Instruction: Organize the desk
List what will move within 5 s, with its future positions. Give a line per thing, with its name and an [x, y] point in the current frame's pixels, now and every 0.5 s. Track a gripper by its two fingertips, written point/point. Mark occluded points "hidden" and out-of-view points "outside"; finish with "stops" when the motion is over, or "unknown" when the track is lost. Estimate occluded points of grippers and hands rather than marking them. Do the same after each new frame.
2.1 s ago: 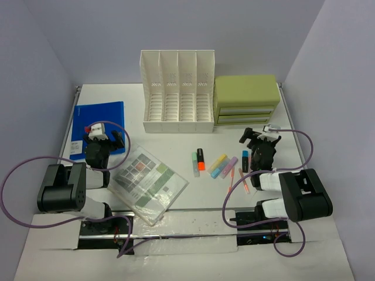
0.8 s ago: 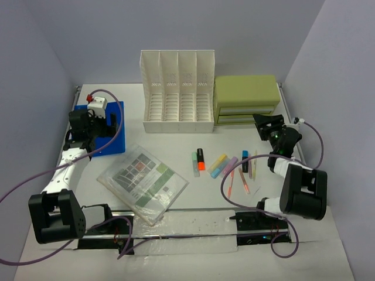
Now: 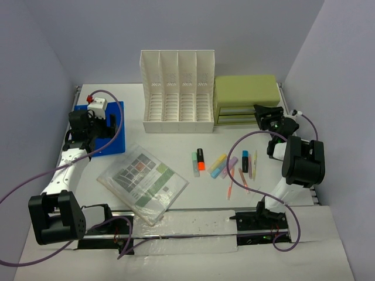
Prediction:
green drawer: [246, 110] [246, 110] [246, 110] [246, 110] [246, 110] [246, 111] [247, 114] [247, 117] [247, 120] stops
robot's right gripper: [255, 105]/[256, 112] [255, 106]/[255, 112] [255, 106]/[255, 112] [255, 107]/[255, 112] [255, 107]/[255, 110] [255, 107]/[255, 110] [256, 113]/[256, 115] [255, 123]/[255, 125] [257, 129]/[257, 130] [258, 129]/[260, 134] [222, 126]/[233, 128]

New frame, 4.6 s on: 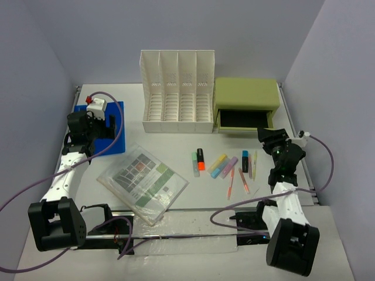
pastel green highlighter: [195, 164] [195, 164] [195, 164] [194, 164] [194, 151] [199, 102] hidden hidden hidden hidden hidden
robot's left gripper: [98, 123]/[116, 126] [90, 132]/[109, 134] [82, 146]/[101, 147] stops
robot's right gripper: [259, 128]/[263, 135] [199, 133]/[211, 131] [187, 161]/[196, 157] [191, 167]/[197, 164] [189, 163]/[192, 161] [217, 95]/[222, 94] [233, 111]/[238, 110] [235, 113]/[240, 112] [232, 116]/[244, 113] [235, 109]/[250, 108] [234, 110]/[244, 111]

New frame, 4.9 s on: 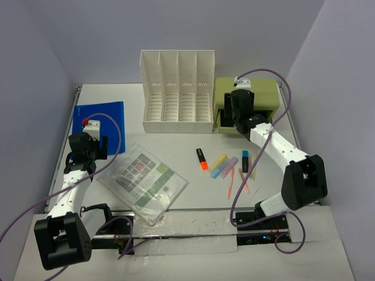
black highlighter with orange cap: [202, 159] [202, 159] [202, 159] [202, 159] [200, 160] [198, 140] [215, 110] [244, 113] [235, 122] stops
robot's right gripper: [231, 108]/[244, 108] [243, 110]/[252, 112] [250, 112]/[261, 114] [186, 143]/[202, 136] [194, 162]/[206, 156] [191, 162]/[195, 160] [215, 106]/[218, 108] [245, 109]/[247, 112] [245, 107]/[252, 118] [231, 127]/[243, 132] [218, 164]/[228, 166]

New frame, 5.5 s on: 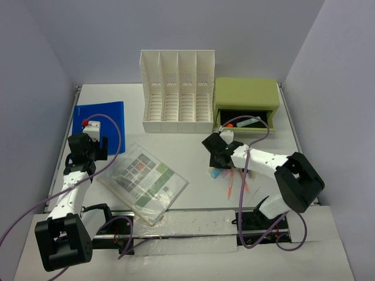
pastel yellow highlighter: [217, 163] [215, 162] [201, 158] [199, 144] [237, 110] [246, 115] hidden [241, 119] stops
pastel purple highlighter: [229, 167] [229, 167] [229, 167] [229, 167] [229, 167] [229, 167] [229, 167] [229, 167] [228, 167] [226, 166] [214, 164]
pastel blue highlighter: [220, 168] [221, 169] [221, 169] [221, 169] [221, 169] [221, 169] [221, 169] [221, 169] [219, 168] [217, 166] [210, 165]
robot's left gripper: [84, 148]/[103, 149] [85, 148]/[103, 149] [85, 148]/[103, 149] [85, 149]/[103, 150] [85, 149]/[104, 150] [85, 149]/[103, 150] [97, 142]/[115, 150] [121, 142]/[137, 154] [119, 141]/[135, 152] stops
robot's right gripper: [215, 164]/[224, 165] [212, 162]/[220, 162] [203, 161]/[207, 161] [187, 138]/[190, 138] [240, 108]/[242, 111] [243, 107]/[251, 116] [221, 133]/[232, 136] [225, 159]/[232, 160] [226, 164]/[234, 165] [223, 166]/[229, 168] [213, 165]/[218, 165]

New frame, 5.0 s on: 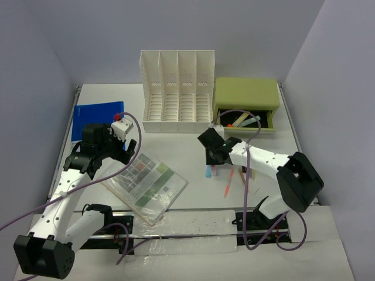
pastel purple highlighter: [213, 163] [238, 112] [248, 118] [249, 125] [249, 126] [249, 126] [249, 126] hidden [249, 126] hidden hidden
pastel blue highlighter: [209, 165] [210, 165] [210, 165] [210, 165] [210, 165] [205, 160] [215, 137] [245, 118] [246, 119] hidden hidden
robot's left gripper: [118, 141]/[134, 152] [117, 141]/[134, 152] [117, 141]/[134, 152] [117, 141]/[134, 152] [116, 142]/[133, 153] [116, 143]/[133, 153] [117, 144]/[133, 155] [92, 146]/[112, 153] [85, 141]/[106, 145] [87, 141]/[107, 146] [89, 141]/[109, 146]
robot's right gripper: [210, 161]/[215, 161] [236, 111]/[240, 113] [248, 112]/[252, 117] [223, 118]/[234, 121] [205, 159]/[217, 158] [204, 164]/[207, 164] [218, 113]/[222, 115] [255, 112]/[257, 115] [250, 112]/[255, 120] [247, 119]/[255, 124] [237, 151]/[248, 153]

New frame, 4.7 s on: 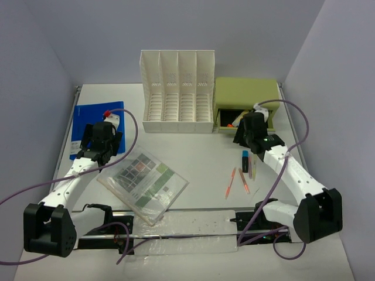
black highlighter with blue cap: [245, 162] [245, 162] [245, 162] [245, 162] [245, 161] [244, 161] [242, 160] [238, 158] [234, 157] [222, 161] [210, 165]
thin orange pen: [230, 183] [230, 183] [230, 183] [230, 183] [230, 183] [230, 183] [230, 183] [223, 180] [214, 178] [204, 176] [194, 173]
robot's right gripper: [237, 137]/[246, 140] [237, 158]/[247, 159] [238, 160]/[249, 161] [236, 157]/[247, 159] [240, 153]/[251, 160] [240, 153]/[249, 162] [239, 155]/[246, 162] [232, 156]/[238, 161] [230, 159]/[234, 162] [216, 167]/[220, 167] [206, 171]/[217, 170]

